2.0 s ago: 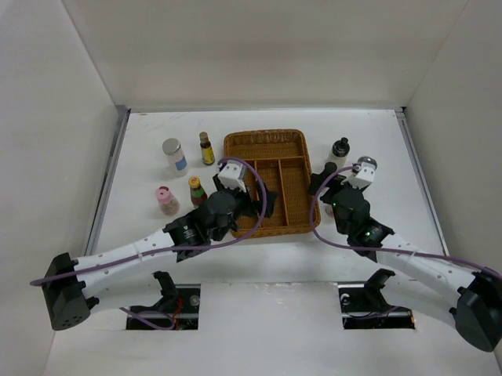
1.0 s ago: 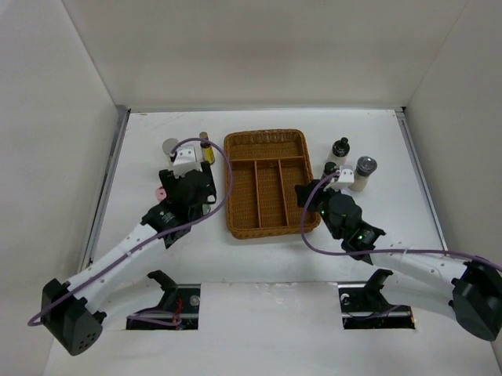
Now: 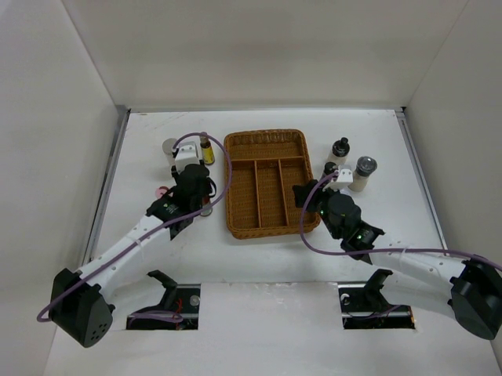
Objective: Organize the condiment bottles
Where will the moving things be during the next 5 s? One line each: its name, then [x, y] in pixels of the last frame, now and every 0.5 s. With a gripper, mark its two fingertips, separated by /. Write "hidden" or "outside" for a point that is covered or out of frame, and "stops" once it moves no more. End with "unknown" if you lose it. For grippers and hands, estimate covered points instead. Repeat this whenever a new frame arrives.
red sauce bottle with yellow cap: [199, 197] [215, 163] [253, 130] [264, 136] stops
short white-lidded jar: hidden hidden hidden hidden hidden hidden [334, 207] [334, 207] [330, 199] [310, 170] [288, 144]
robot's left gripper: [193, 179]/[203, 177] [206, 134]/[217, 133] [250, 111]/[259, 110] [261, 118]/[269, 118] [259, 119]/[275, 119] [235, 105]/[265, 102] [232, 157]/[248, 157] [228, 182]/[245, 182] stops
robot's right gripper: [294, 186]/[308, 186] [292, 184]/[312, 184] [294, 183]/[315, 183] [294, 184]/[314, 184] [295, 183]/[316, 183] [305, 183]/[311, 183] [327, 167]/[349, 174] [333, 185]/[359, 192] [331, 195]/[350, 199] [301, 140]/[321, 143] [283, 131]/[300, 132]

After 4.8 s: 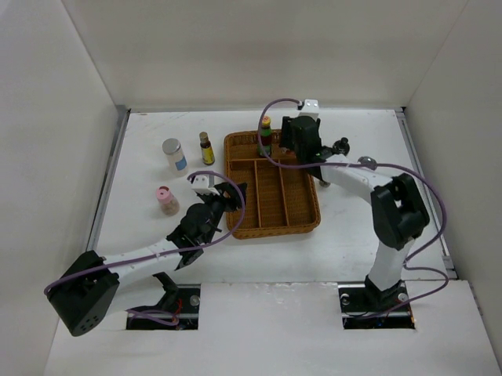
small yellow-label bottle: [206, 148] [206, 148] [206, 148] [206, 148] [206, 148] hidden [226, 126] [242, 138] hidden hidden [246, 143]
robot's left gripper: [227, 182]/[244, 182] [227, 183]/[245, 183] [217, 181]/[238, 179] [182, 145]/[206, 134] [197, 132]/[214, 127] [202, 140]/[209, 138] [209, 119]/[217, 117] [235, 123]/[244, 123] [239, 136]/[249, 135] [227, 132]/[252, 130] [165, 138]/[191, 127]
robot's right gripper: [285, 133]/[303, 134] [282, 137]/[299, 137] [284, 136]/[308, 138] [303, 167]/[307, 167] [296, 187]/[307, 187] stops

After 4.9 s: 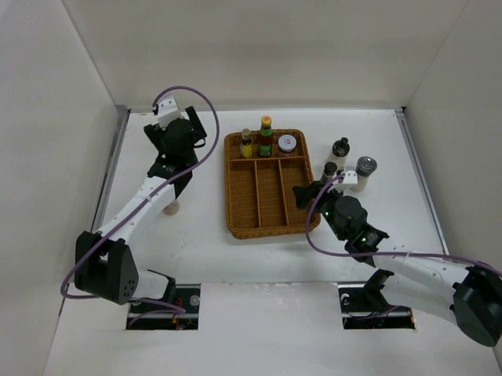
robot's left gripper: [166, 133]/[192, 123] [159, 159]/[182, 149] [168, 150]/[184, 143] [213, 145]/[232, 142] [235, 165]/[253, 165] [231, 166]/[257, 165] [184, 168]/[214, 158] [149, 205]/[172, 189] [158, 195]/[170, 187] [207, 174]/[222, 171] [238, 190]/[252, 190]

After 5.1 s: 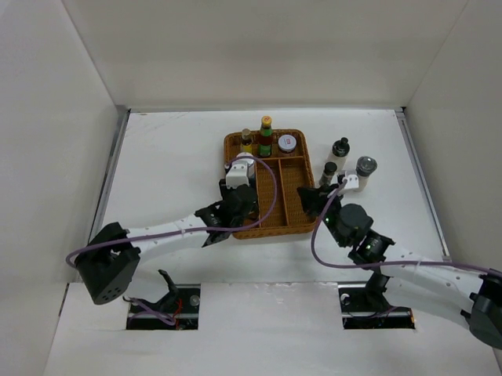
white bottle with black cap: [338, 154] [338, 154] [338, 154] [338, 154] [316, 152] [279, 154] [269, 176] stops
salt grinder with grey top: [362, 173] [362, 173] [362, 173] [362, 173] [362, 173] [362, 173] [362, 173] [362, 173] [362, 173] hidden [275, 206]
robot's left gripper: [239, 192]/[252, 192] [231, 193]/[259, 195] [210, 175]/[239, 174] [209, 175]/[238, 174] [209, 175]/[237, 174] [202, 177]/[229, 173] stops
robot's right gripper: [299, 187]/[300, 186] [316, 154]/[341, 160] [332, 134]/[357, 140] [331, 144]/[355, 147] [336, 143]/[353, 145] [277, 151]/[295, 148] [261, 174]/[282, 169] [329, 140]/[356, 147] [357, 161]/[381, 171] [363, 155]/[382, 163] [283, 177]/[304, 173]

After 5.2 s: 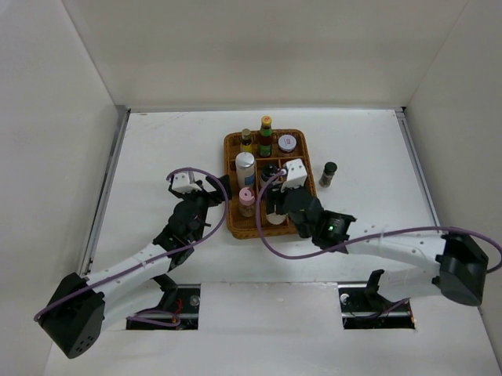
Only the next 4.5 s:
small dark pepper jar: [328, 174] [328, 174] [328, 174] [328, 174] [328, 174] [328, 174] hidden hidden [294, 171] [294, 171]
robot's left gripper: [200, 180]/[227, 174] [201, 180]/[227, 175] [201, 181]/[228, 176] [202, 181]/[228, 176] [202, 182]/[229, 177] [202, 182]/[229, 177] [199, 181]/[225, 175] [192, 182]/[218, 174] [190, 183]/[216, 174] [184, 189]/[209, 177]
robot's right gripper: [265, 191]/[284, 184] [261, 197]/[279, 191] [261, 194]/[287, 187] [326, 162]/[350, 169] [319, 161]/[340, 166] [326, 163]/[337, 165] [299, 149]/[311, 150] [288, 164]/[301, 164] [284, 161]/[306, 161] [295, 152]/[322, 155]

